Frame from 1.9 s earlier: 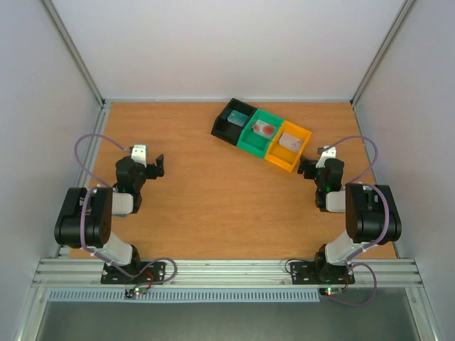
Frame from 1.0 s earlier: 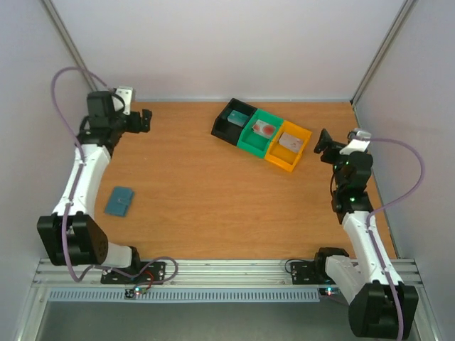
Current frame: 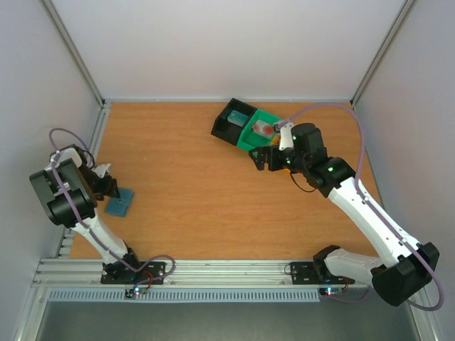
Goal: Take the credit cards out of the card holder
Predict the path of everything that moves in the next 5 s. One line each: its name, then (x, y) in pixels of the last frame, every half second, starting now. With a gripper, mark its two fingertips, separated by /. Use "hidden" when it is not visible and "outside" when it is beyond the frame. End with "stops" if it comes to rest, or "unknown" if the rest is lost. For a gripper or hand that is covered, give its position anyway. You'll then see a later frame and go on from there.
teal card holder: (119, 202) (150, 203) (152, 207) (155, 211) (156, 212) (155, 212) (168, 188) (180, 165) (181, 162) (186, 163) (196, 164)
robot's left gripper: (105, 198)/(119, 197) (140, 195)/(151, 199) (148, 201)/(156, 207) (141, 200)/(150, 210) (143, 206)/(151, 216) (147, 212)/(148, 213) (160, 205)/(160, 205) (171, 168)/(171, 168) (173, 166)/(173, 166) (169, 157)/(178, 167) (167, 155)/(171, 182)
robot's right gripper: (250, 158)/(272, 144) (232, 169)/(252, 148) (221, 181)/(238, 157) (212, 191)/(225, 163) (213, 190)/(226, 161) (215, 187)/(229, 158) (207, 192)/(222, 165) (194, 168)/(207, 155) (184, 159)/(189, 150) (195, 155)/(195, 153) (225, 153)/(224, 147)

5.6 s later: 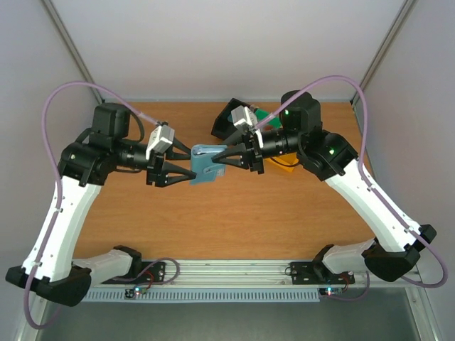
teal card holder: (208, 164) (208, 168) (208, 166) (202, 155) (193, 137) (188, 133) (186, 132) (187, 132) (194, 140) (202, 152) (208, 163)
robot's left gripper: (196, 157)/(194, 176) (199, 172)/(199, 173) (201, 169)/(200, 174) (202, 166)/(202, 167) (186, 143)/(187, 144) (182, 139)/(183, 140) (181, 139)/(183, 140) (181, 140)/(183, 140) (186, 148)/(188, 149) (193, 157)/(194, 158) (200, 169)/(200, 170)
robot's right gripper: (213, 161)/(212, 156) (213, 164)/(212, 159) (212, 161)/(211, 156) (207, 160)/(206, 139) (209, 137)/(221, 119) (188, 142)/(196, 128) (191, 135)/(192, 133) (206, 128)/(206, 128) (237, 129)/(252, 109) (219, 173)/(226, 139) (225, 165)/(226, 139)

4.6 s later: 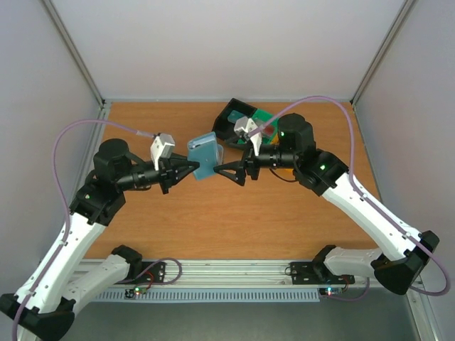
teal card holder: (204, 156) (208, 164) (209, 166) (209, 166) (210, 167) (211, 168) (218, 155) (231, 130) (224, 136) (195, 151) (199, 163)
robot's left gripper: (197, 162)/(197, 163) (200, 170)/(201, 172) (201, 170)/(201, 172) (201, 169)/(201, 171) (202, 174)/(202, 176) (203, 175)/(203, 177) (204, 171)/(204, 173) (184, 146)/(201, 169) (188, 149)/(205, 165) (184, 148)/(196, 155) (193, 164)/(193, 164)
robot's right gripper: (217, 172)/(223, 140) (226, 170)/(226, 141) (231, 178)/(227, 150) (223, 171)/(222, 153) (226, 178)/(223, 162) (226, 179)/(223, 164) (218, 175)/(217, 174) (252, 134)/(254, 132) (225, 145)/(227, 143) (207, 158)/(209, 156) (216, 179)/(217, 172)

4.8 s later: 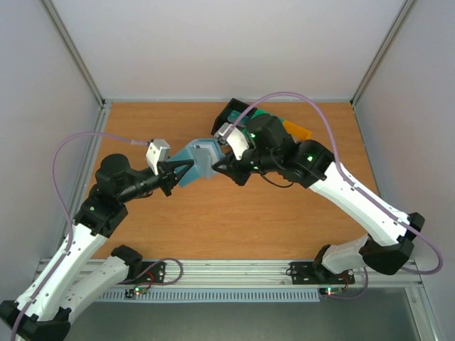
teal card holder: (198, 161) (201, 167) (202, 169) (214, 157) (212, 149) (205, 153) (203, 162) (202, 173) (201, 177) stops
white credit card: hidden (209, 173) (207, 171) (219, 159) (216, 151) (209, 155) (208, 166) (206, 178) (206, 181) stops
robot's left gripper: (191, 160)/(191, 160) (198, 172)/(198, 172) (197, 169)/(197, 169) (187, 167)/(196, 186) (193, 167)/(194, 181) (201, 165)/(206, 173) (194, 169)/(198, 178) (199, 180)/(199, 181) (199, 183)/(199, 183) stops
robot's right gripper: (214, 168)/(215, 165) (223, 178)/(223, 168) (217, 171)/(217, 167) (228, 162)/(229, 159) (226, 154)/(227, 151) (218, 157)/(219, 155) (219, 168)/(219, 164) (217, 178)/(217, 175) (220, 185)/(219, 178) (222, 183)/(221, 180) (222, 184)/(222, 181)

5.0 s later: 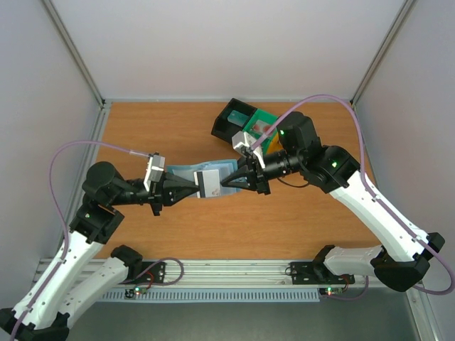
teal card holder: (202, 179) (216, 176) (233, 160) (236, 163) (231, 201) (235, 210) (241, 210) stops
white credit card: (208, 183) (203, 180) (198, 188) (193, 213) (195, 223) (195, 226) (196, 213) (195, 185) (194, 155) stops
robot's left gripper: (198, 186)/(198, 186) (194, 182)/(194, 182) (187, 182)/(187, 182) (183, 214)/(183, 214) (187, 222)/(187, 222) (186, 224)/(186, 224) (186, 216)/(186, 216) (183, 160)/(183, 160) (185, 155)/(185, 155) (187, 158)/(187, 158) (188, 159)/(188, 159)
robot's right gripper: (222, 184)/(222, 181) (234, 180)/(234, 177) (251, 161)/(252, 159) (248, 161)/(249, 159) (238, 204)/(240, 204) (245, 210)/(248, 210) (262, 184)/(272, 177) (245, 171)/(246, 144) (221, 167)/(216, 142) (210, 162)/(207, 143) (209, 160)/(208, 150)

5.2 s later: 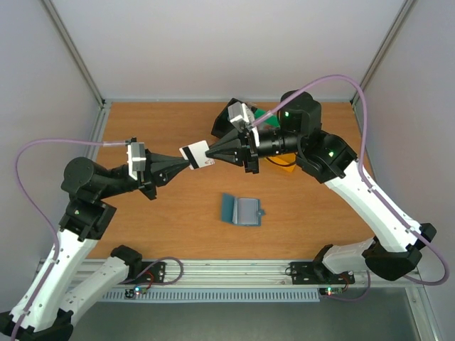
white credit card: (197, 155) (199, 157) (224, 148) (287, 143) (291, 144) (291, 144) hidden hidden hidden hidden hidden
robot's left gripper: (188, 159)/(188, 159) (189, 163)/(189, 163) (167, 149)/(186, 169) (136, 170)/(163, 171) (133, 177)/(158, 175) (134, 177)/(159, 175) (136, 177)/(160, 175) (139, 177)/(162, 175) (141, 177)/(164, 175) (143, 176)/(165, 176) (175, 185)/(191, 184)
robot's right gripper: (207, 155)/(207, 154) (208, 159)/(208, 159) (224, 132)/(224, 132) (275, 113)/(275, 113) (286, 129)/(286, 129) (290, 134)/(290, 134) (289, 137)/(289, 137) (289, 137)/(289, 137) (288, 146)/(288, 136) (288, 130)/(293, 114) (257, 182)/(267, 176)

